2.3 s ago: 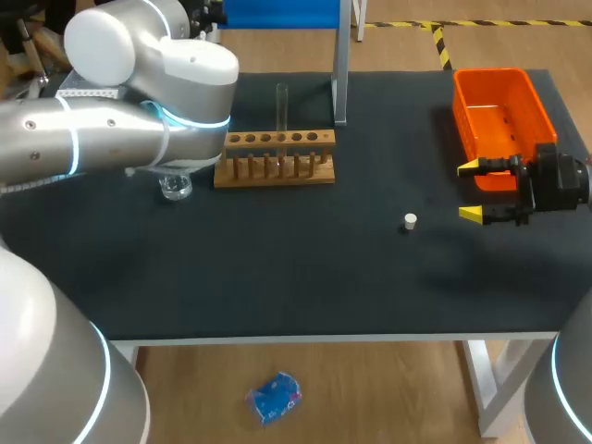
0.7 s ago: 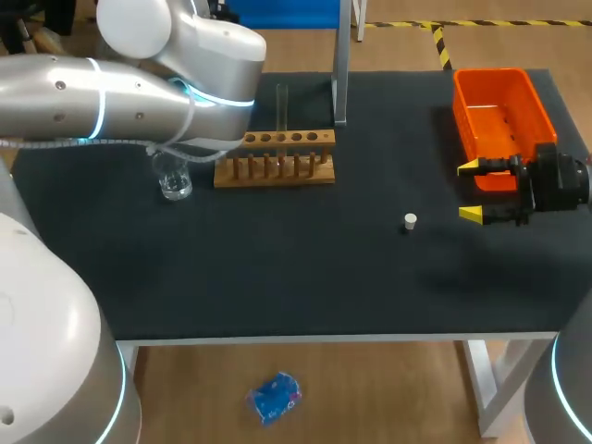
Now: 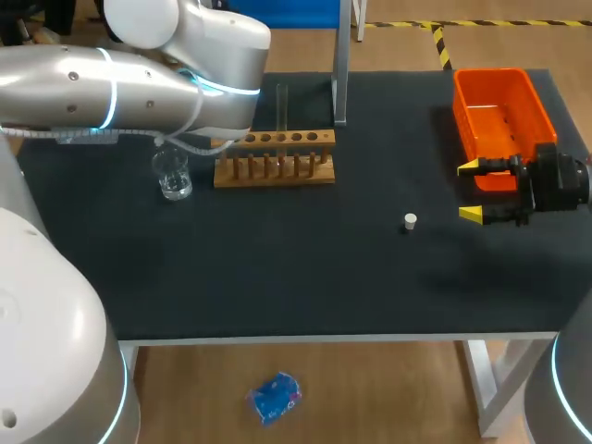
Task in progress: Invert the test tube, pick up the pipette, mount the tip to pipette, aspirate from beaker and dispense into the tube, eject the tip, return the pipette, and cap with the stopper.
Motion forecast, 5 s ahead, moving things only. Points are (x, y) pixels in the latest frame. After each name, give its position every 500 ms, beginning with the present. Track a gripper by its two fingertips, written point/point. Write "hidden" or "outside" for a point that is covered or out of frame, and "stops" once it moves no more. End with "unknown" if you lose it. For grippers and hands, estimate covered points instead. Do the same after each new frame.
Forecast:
robot's left gripper: (209, 2)/(220, 5) (210, 11)/(221, 13) (199, 12)/(227, 18) outside/(227, 5) outside/(218, 2) outside/(199, 9) outside/(185, 19) (159, 4)/(184, 39) (179, 42)/(196, 77) (190, 62)/(204, 96) (191, 61)/(205, 95)

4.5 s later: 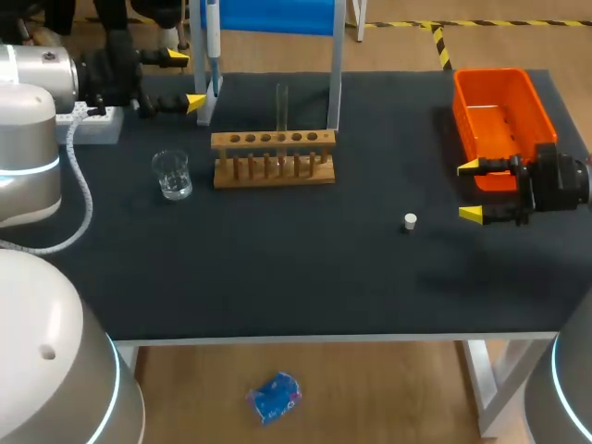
robot's right gripper: (456, 210)/(454, 174) (456, 210)/(454, 174) (456, 210)/(454, 174) (448, 212)/(447, 177) (424, 218)/(427, 184) (413, 222)/(417, 196) (405, 224)/(408, 211) (403, 229)/(407, 210) stops

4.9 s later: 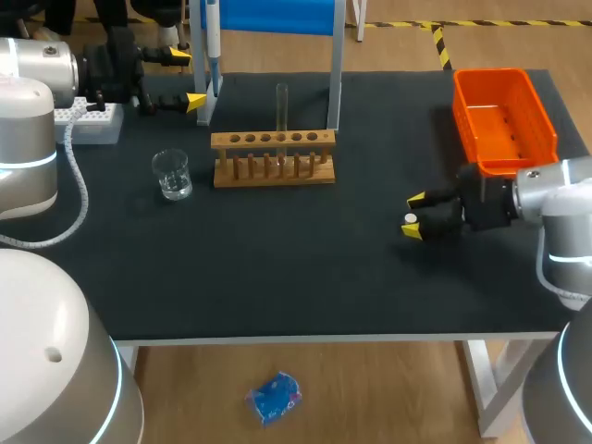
small white stopper: (410, 221) (409, 220) (409, 214) (401, 194) (382, 152) (362, 120) (343, 99) (332, 86) (323, 82) (298, 76) (283, 74)
robot's right gripper: (400, 230)/(405, 207) (401, 222)/(402, 216) (401, 216)/(402, 211) (394, 197)/(396, 192) (371, 146)/(372, 140) (353, 108)/(354, 101) (325, 85)/(327, 79) (323, 84)/(325, 78) (318, 85)/(319, 79) (287, 70)/(289, 64) (273, 72)/(275, 66)

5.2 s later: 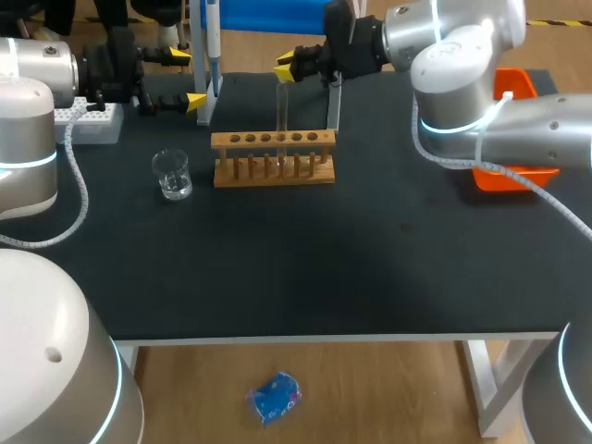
robot's right gripper: (273, 72)/(274, 66) (273, 74)/(275, 69) (271, 75)/(272, 70) (270, 77)/(271, 72) (270, 73)/(271, 67) (269, 77)/(270, 71) (271, 80)/(272, 74) (272, 79)/(273, 73) (272, 77)/(273, 72) (271, 82)/(272, 76) (272, 86)/(272, 81)

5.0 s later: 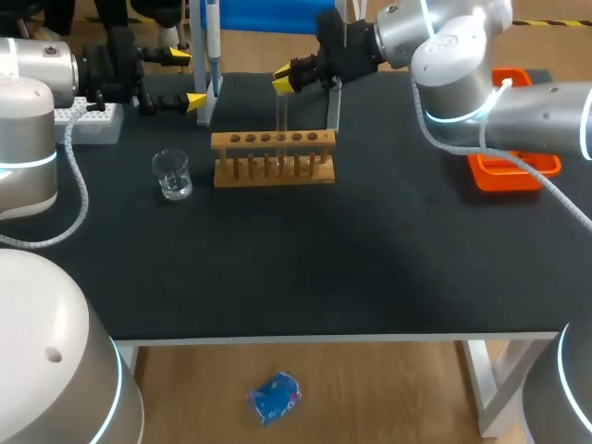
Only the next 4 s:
robot's right gripper: (272, 86)/(272, 81) (272, 88)/(273, 81) (269, 84)/(273, 57) (275, 74)/(276, 56) (270, 68)/(270, 67) (269, 71)/(269, 70) (269, 78)/(269, 78) stops

